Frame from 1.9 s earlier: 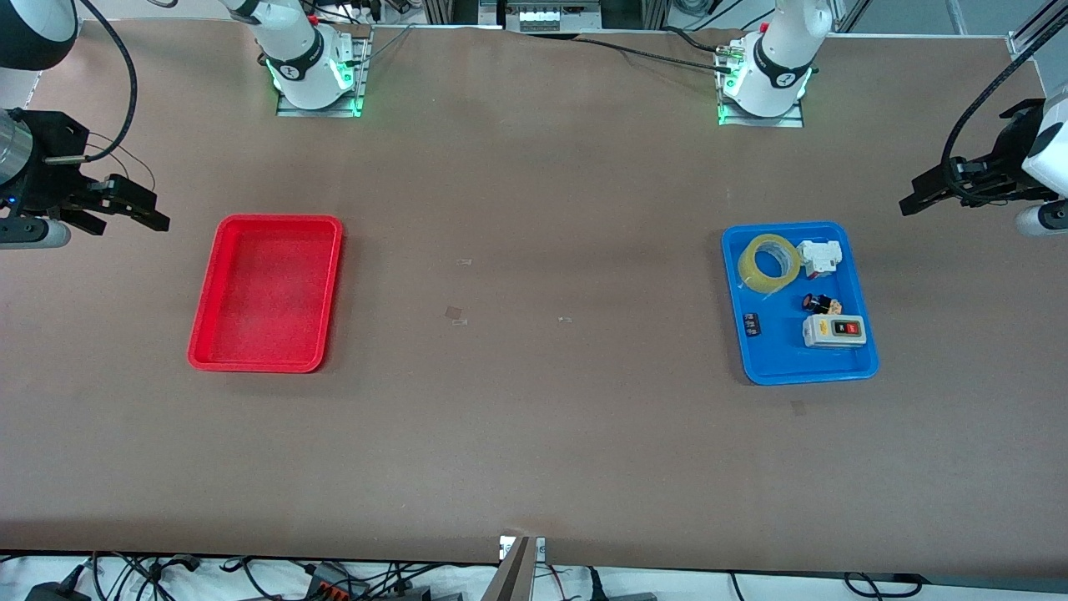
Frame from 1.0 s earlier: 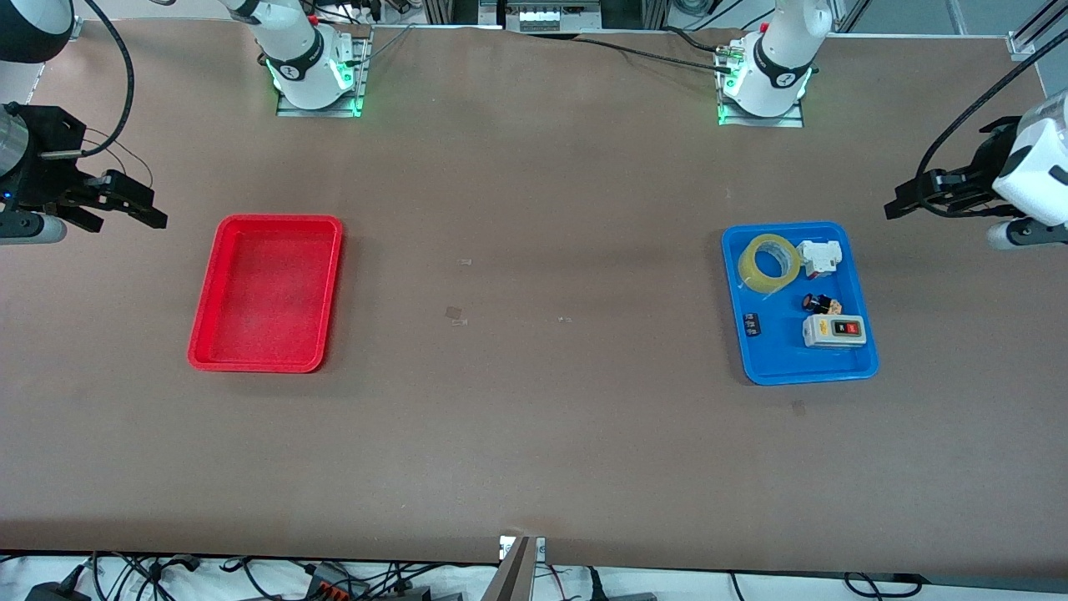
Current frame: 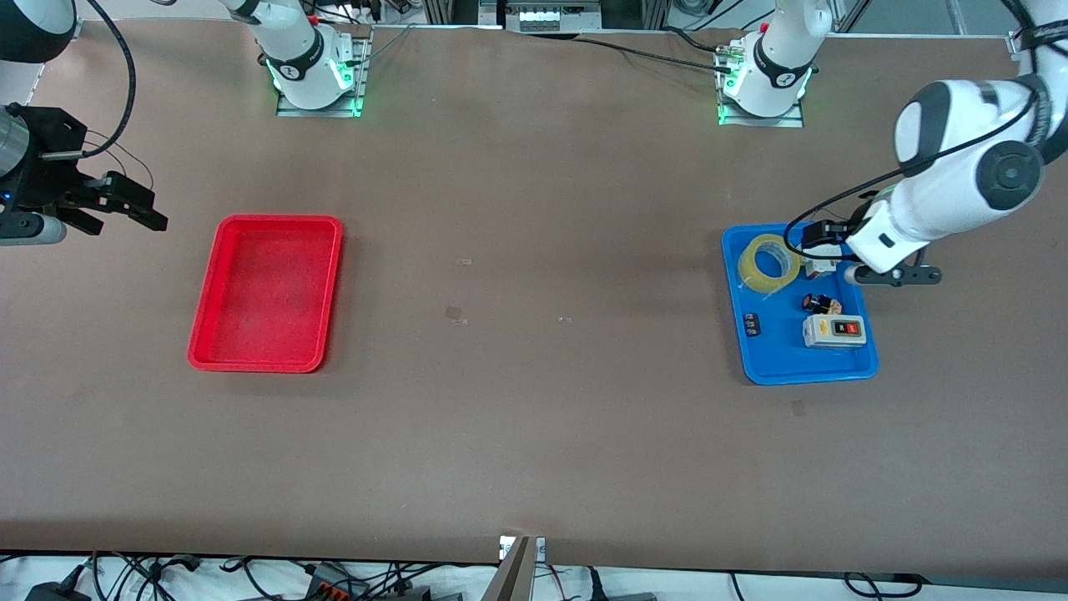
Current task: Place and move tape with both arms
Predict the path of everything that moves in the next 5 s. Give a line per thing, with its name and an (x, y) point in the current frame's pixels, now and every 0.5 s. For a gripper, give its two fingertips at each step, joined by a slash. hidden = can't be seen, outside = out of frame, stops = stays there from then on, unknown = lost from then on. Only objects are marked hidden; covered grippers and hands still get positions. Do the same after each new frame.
yellow tape roll: (769, 264) (769, 264) (769, 264) (767, 264) (765, 264) (767, 266) (758, 270) (637, 265) (528, 263) (493, 261) (494, 262)
robot's left gripper: (809, 242)/(858, 242) (780, 246)/(825, 247) (764, 259)/(806, 258) (765, 260)/(806, 260) (774, 264)/(799, 263) (785, 266)/(794, 265) (800, 264)/(810, 263) (660, 257)/(670, 254) (533, 248)/(541, 245) (509, 250)/(519, 245) (553, 264)/(595, 240)
robot's right gripper: (94, 222)/(157, 220) (95, 222)/(158, 220) (95, 222)/(158, 220) (95, 222)/(158, 220) (95, 222)/(158, 220) (95, 222)/(158, 220) (95, 221)/(158, 219) (93, 221)/(157, 219) (104, 229)/(165, 227) (116, 235)/(176, 232) (196, 262)/(250, 253)

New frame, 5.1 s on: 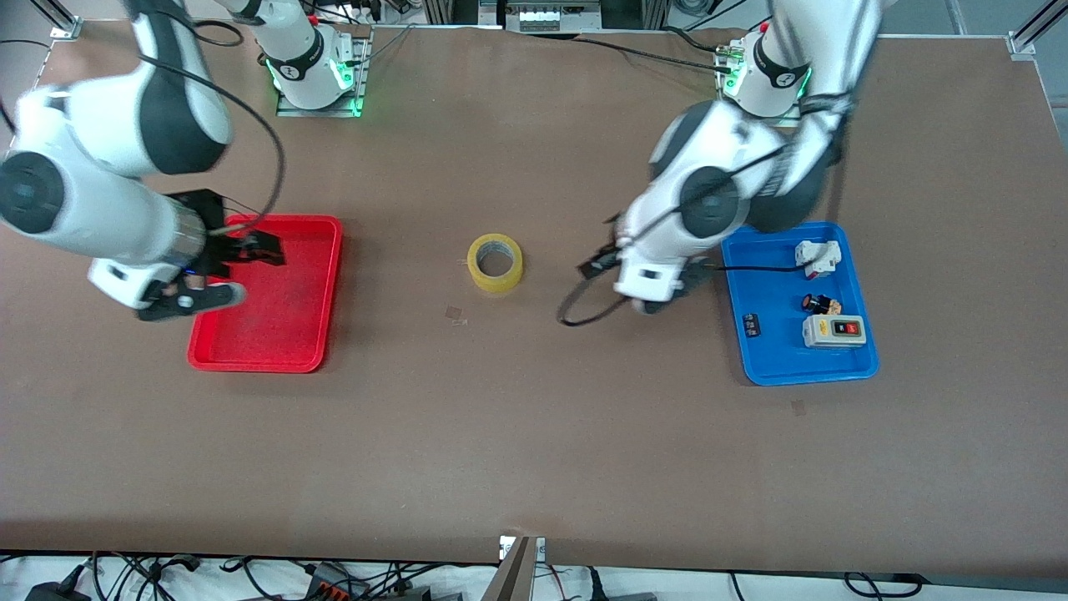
yellow tape roll: (494, 262) (494, 262) (494, 262) (494, 263) (494, 264) (492, 267) (392, 293) (277, 291) stops
robot's left gripper: (594, 265)/(636, 238) (749, 253)/(799, 230) (836, 219)/(894, 208) (897, 201)/(965, 206) (907, 208)/(978, 214) (905, 203)/(975, 209) (905, 199)/(974, 205) stops
robot's right gripper: (227, 269)/(280, 257) (374, 289)/(422, 281) (444, 276)/(489, 269) (444, 272)/(487, 266) (453, 266)/(494, 261) (467, 267)/(477, 266) (344, 301)/(354, 301) (242, 282)/(252, 282) (242, 279)/(251, 280) (195, 282)/(241, 285) (97, 271)/(157, 275)

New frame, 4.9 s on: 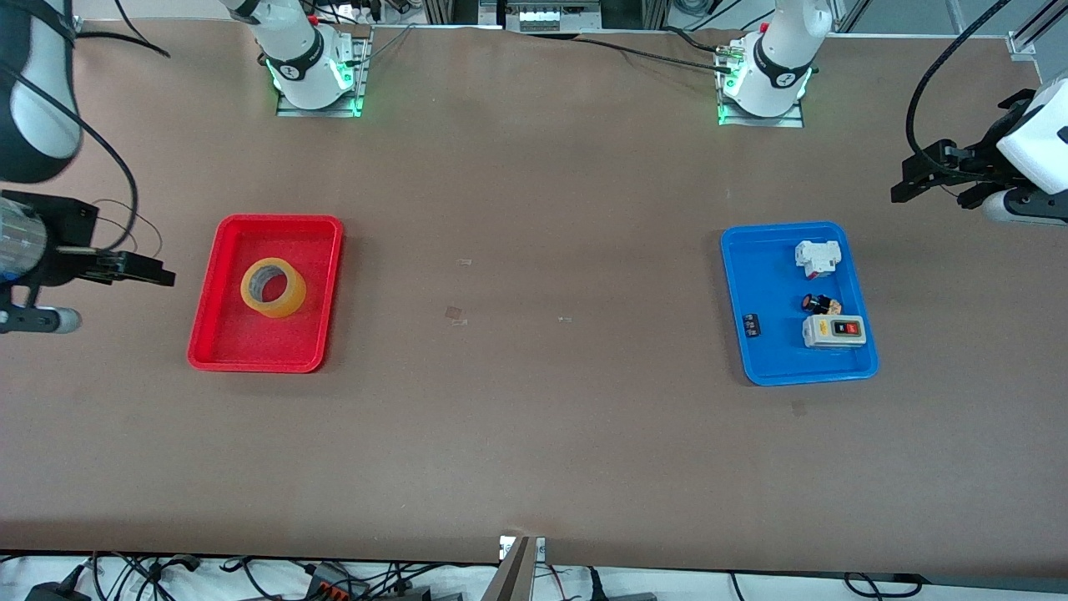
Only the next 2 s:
robot's right gripper: (108, 272)/(167, 276) (75, 276)/(139, 279) (65, 269)/(130, 271) (96, 236)/(158, 236) (98, 219)/(159, 220)

